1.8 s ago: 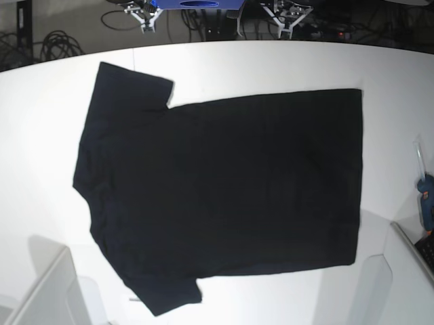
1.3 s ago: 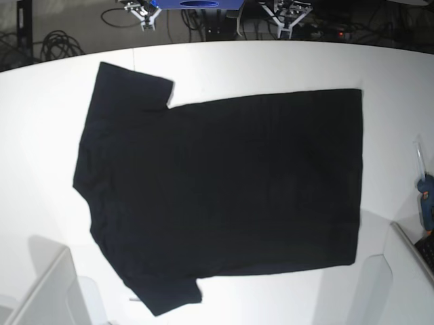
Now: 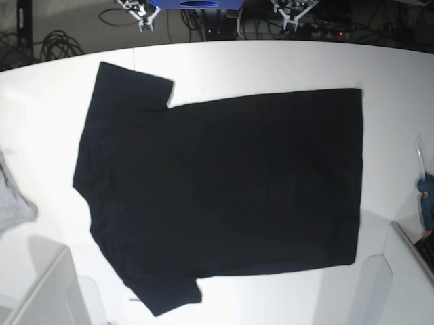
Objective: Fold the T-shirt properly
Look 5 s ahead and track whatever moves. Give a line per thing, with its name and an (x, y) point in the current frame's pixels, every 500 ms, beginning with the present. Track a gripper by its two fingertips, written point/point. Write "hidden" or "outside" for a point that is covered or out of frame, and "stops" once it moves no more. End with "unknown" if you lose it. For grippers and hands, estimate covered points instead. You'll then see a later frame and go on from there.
grey cloth: (12, 200) (10, 190) stops
robot's left gripper: (287, 4)/(287, 3) outside (363, 10)/(362, 10) (401, 44)/(400, 44) (406, 61)/(392, 63) (418, 76)/(403, 79) (421, 74)/(405, 76) (409, 73)/(394, 75) (401, 77)/(387, 80) (387, 86)/(374, 91) (366, 104)/(348, 109)
robot's right gripper: (151, 5)/(151, 5) outside (92, 12)/(92, 12) (71, 65)/(71, 65) (92, 102)/(72, 94) (90, 102)/(75, 89) (108, 95)/(92, 84) (110, 102)/(96, 91) (102, 99)/(99, 96) stops

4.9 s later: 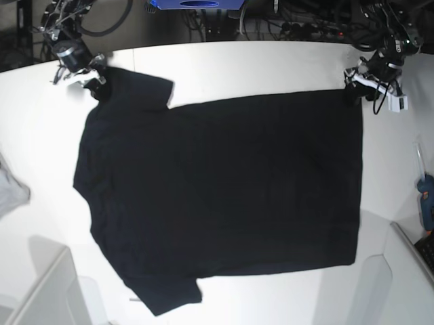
black T-shirt: (214, 188) (214, 188) (214, 188) (216, 173) (216, 158) (218, 156) (219, 157) (221, 162) (222, 170) (223, 172) (225, 175)
robot's left gripper: (366, 100)/(348, 104) (357, 110)/(340, 114) (342, 109)/(341, 109) (348, 95)/(347, 95) (349, 79)/(349, 79) (352, 66)/(351, 66) (353, 80)/(352, 80) (361, 100)/(361, 100) (359, 111)/(359, 111) (359, 122)/(358, 122) (360, 128)/(360, 128)
robot's right gripper: (102, 97)/(102, 97) (101, 97)/(101, 97) (100, 97)/(100, 97) (97, 83)/(96, 83) (98, 61)/(98, 61) (97, 53)/(96, 53) (97, 82)/(96, 82) (91, 116)/(90, 116) (91, 130)/(90, 130) (97, 142)/(97, 142) (108, 165)/(108, 165)

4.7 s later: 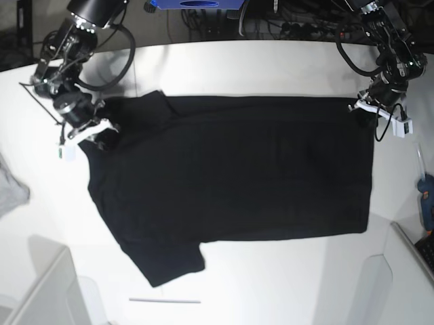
black T-shirt: (224, 173) (225, 176) (227, 178) (227, 180) (227, 181) stops
robot's left gripper: (361, 125)/(361, 125) (359, 134)/(359, 134) (358, 143)/(357, 143) (358, 148)/(358, 149) (358, 153)/(358, 154) (363, 154)/(363, 154) (368, 151)/(358, 158) (405, 129)/(391, 140) (389, 100)/(378, 113) (383, 116)/(371, 129) (380, 123)/(370, 136)
robot's right gripper: (107, 152)/(107, 152) (110, 167)/(110, 167) (114, 181)/(113, 181) (122, 188)/(121, 188) (120, 190)/(120, 189) (116, 192)/(116, 192) (123, 196)/(109, 187) (79, 171)/(66, 160) (93, 130)/(83, 117) (100, 135)/(91, 122) (99, 137)/(90, 124)

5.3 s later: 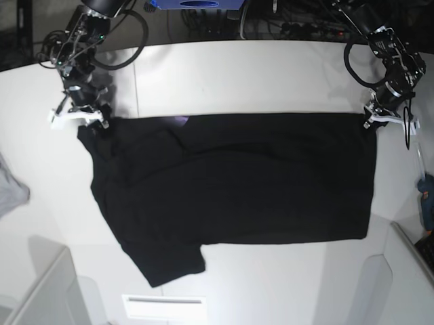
black T-shirt: (227, 184) (228, 177) (230, 163) (231, 145) (230, 132) (229, 127) (227, 123) stops
robot's left gripper: (366, 128)/(366, 129) (377, 125)/(376, 126) (385, 111)/(384, 112) (388, 91)/(387, 92) (386, 79)/(385, 79) (385, 69)/(384, 70) (404, 62)/(389, 73) outside/(420, 92) (414, 129)/(414, 129) (416, 128)/(415, 129) (422, 122)/(407, 131)
robot's right gripper: (98, 137)/(93, 129) (85, 141)/(84, 141) (84, 129)/(84, 129) (81, 106)/(81, 106) (80, 87)/(80, 86) (82, 78)/(82, 77) (81, 75)/(73, 63) (56, 110)/(47, 99) (97, 188)/(85, 180) (118, 216)/(102, 207) (136, 216)/(117, 211)

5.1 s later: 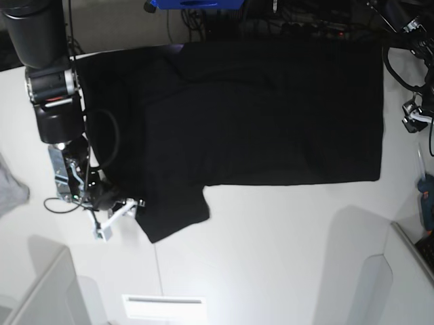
black T-shirt: (227, 123) (227, 123) (227, 123) (227, 123) (227, 123) (227, 123) (227, 123) (227, 122) (227, 120) (227, 118) (227, 111)
robot's left gripper: (423, 121)/(408, 131) (410, 143)/(395, 151) (398, 169)/(378, 179) (389, 175)/(368, 184) (378, 179)/(367, 184) (370, 182)/(370, 182) (375, 186)/(374, 186) (378, 183)/(377, 183) (381, 177)/(380, 177) (392, 168)/(391, 168) (388, 157)/(387, 157)
robot's right gripper: (139, 215)/(120, 211) (134, 209)/(133, 209) (134, 209)/(134, 209) (135, 209)/(134, 209) (135, 209)/(134, 209) (135, 210)/(134, 210) (132, 219)/(132, 219) (139, 214)/(138, 214) (133, 211)/(132, 211) (127, 210)/(126, 210) (113, 198)/(112, 198)

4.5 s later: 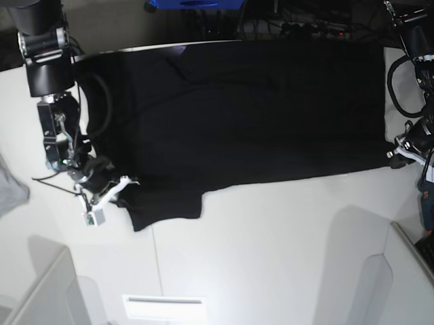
black T-shirt: (227, 118) (227, 111) (226, 104) (226, 95) (227, 92) (227, 89) (228, 87) stops
robot's left gripper: (392, 168)/(391, 168) (388, 157)/(387, 157) (382, 141)/(382, 142) (391, 136)/(390, 136) (387, 125)/(386, 125) (385, 117)/(384, 117) (383, 113)/(382, 113) (381, 102)/(380, 103) (381, 93)/(381, 93) (381, 91)/(380, 91) (387, 91)/(374, 91)
robot's right gripper: (127, 210)/(126, 210) (113, 198)/(112, 198) (102, 183)/(101, 182) (96, 165)/(95, 164) (95, 146)/(95, 146) (87, 135)/(86, 135) (90, 115)/(89, 114) (91, 107)/(90, 107) (91, 100)/(90, 100) (90, 94)/(89, 94) (95, 95)/(84, 93)

